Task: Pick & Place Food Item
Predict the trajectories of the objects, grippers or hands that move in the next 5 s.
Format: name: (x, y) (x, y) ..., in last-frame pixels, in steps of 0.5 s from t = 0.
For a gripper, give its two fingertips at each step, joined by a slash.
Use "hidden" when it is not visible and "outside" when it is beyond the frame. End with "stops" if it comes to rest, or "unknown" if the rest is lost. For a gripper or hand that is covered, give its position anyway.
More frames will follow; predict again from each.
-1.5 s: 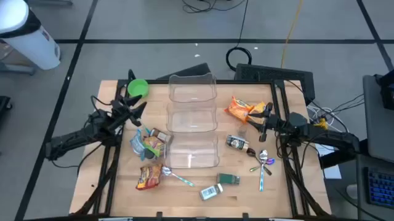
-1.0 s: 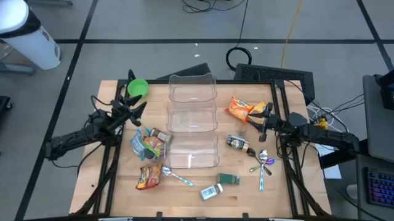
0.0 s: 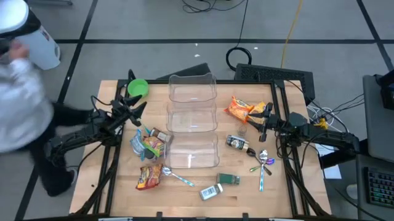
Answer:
robot's left gripper: (143, 95)/(147, 102) (143, 95)/(147, 102) (143, 95)/(147, 102) (143, 95)/(147, 102) (143, 95)/(147, 102) (143, 95)/(147, 102) (143, 95)/(147, 102) (141, 94)/(146, 100) (148, 104)/(150, 113) (145, 104)/(143, 118) (161, 120)/(161, 130)

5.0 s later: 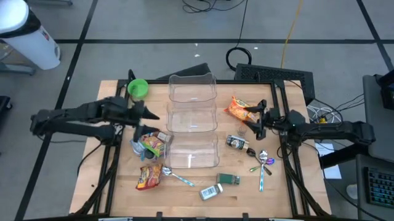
green snack bag: (153, 145) (153, 145) (153, 145) (153, 145) hidden hidden hidden hidden hidden (160, 136) (178, 141)
robot's left gripper: (161, 120)/(161, 130) (159, 132)/(159, 142) (161, 140)/(160, 150) (160, 147)/(156, 157) (161, 148)/(156, 157) (157, 140)/(153, 149) (155, 140)/(152, 148) (151, 143)/(151, 143) (150, 133)/(150, 133) (160, 127)/(160, 127) (183, 134)/(183, 134)
robot's right gripper: (241, 123)/(242, 111) (238, 124)/(239, 113) (239, 130)/(238, 119) (241, 137)/(238, 126) (237, 141)/(235, 129) (235, 142)/(233, 131) (235, 142)/(233, 131) (234, 140)/(233, 129) (234, 140)/(233, 130) (236, 138)/(234, 127) (236, 147)/(232, 135)

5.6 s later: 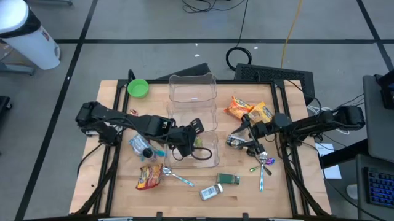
green snack bag: (193, 145) (196, 153) (200, 151) (202, 152) (204, 152) (207, 152) (209, 152) (210, 152) stops
robot's left gripper: (198, 134)/(197, 134) (199, 147)/(199, 147) (204, 141)/(204, 141) (206, 144)/(206, 144) (208, 145)/(208, 145) (209, 146)/(209, 146) (211, 146)/(211, 146) (211, 146)/(210, 146) (213, 144)/(211, 145) (219, 142)/(213, 146) (217, 124)/(213, 131)

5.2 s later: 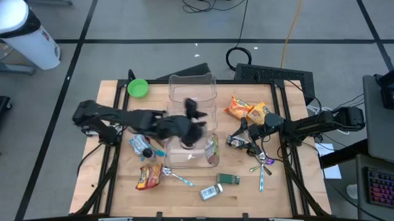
robot's left gripper: (206, 112)/(205, 120) (168, 115)/(170, 125) (162, 129)/(163, 137) (155, 141)/(157, 148) (147, 136)/(151, 142) (138, 140)/(145, 146) (137, 145)/(147, 154) (141, 142)/(151, 152) (143, 143)/(153, 152) (144, 145)/(153, 156) (144, 146)/(152, 156)
robot's right gripper: (235, 147)/(230, 137) (235, 147)/(230, 137) (235, 147)/(230, 136) (235, 145)/(231, 134) (236, 144)/(232, 133) (234, 140)/(231, 129) stops

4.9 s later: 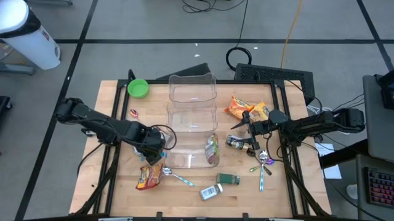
purple spice bottle with black cap: hidden hidden hidden hidden hidden (145, 157) (143, 157) (153, 149) (166, 140) (180, 132) (188, 125)
robot's left gripper: (144, 146)/(152, 156) (144, 146)/(152, 156) (140, 149)/(148, 159) (143, 151)/(149, 159) (143, 156)/(148, 163) (143, 157)/(148, 164) (136, 153)/(141, 159) (145, 143)/(150, 149) (165, 124)/(168, 131) (180, 123)/(182, 132) (183, 120)/(185, 128)
robot's right gripper: (234, 140)/(230, 129) (234, 140)/(230, 129) (234, 141)/(230, 129) (234, 141)/(230, 129) (234, 141)/(230, 129) (234, 140)/(231, 129) (234, 140)/(231, 129) (234, 140)/(231, 128) (233, 138)/(230, 126) (218, 133)/(215, 122) (201, 134)/(196, 123)

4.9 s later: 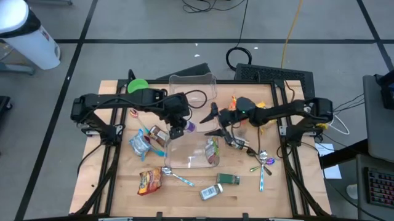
purple spice bottle with black cap: (188, 126) (190, 124) (195, 122) (197, 121) (198, 120) (198, 120) (198, 120) (197, 120) (197, 120) (197, 118) (198, 114)
robot's left gripper: (183, 120)/(185, 128) (185, 119)/(187, 127) (190, 117)/(191, 126) (192, 115)/(194, 124) (194, 114)/(195, 123) (194, 114)/(195, 123) (193, 115)/(194, 124) (193, 115)/(194, 124) (194, 114)/(195, 126) (182, 98)/(185, 111) (174, 100)/(178, 112)
robot's right gripper: (204, 134)/(199, 123) (194, 129)/(191, 118) (194, 129)/(191, 117) (194, 130)/(192, 119) (194, 129)/(192, 119) (193, 126)/(190, 117) (192, 126)/(189, 116) (192, 126)/(190, 118) (192, 126)/(190, 118) (192, 125)/(190, 116) (195, 117)/(192, 108)

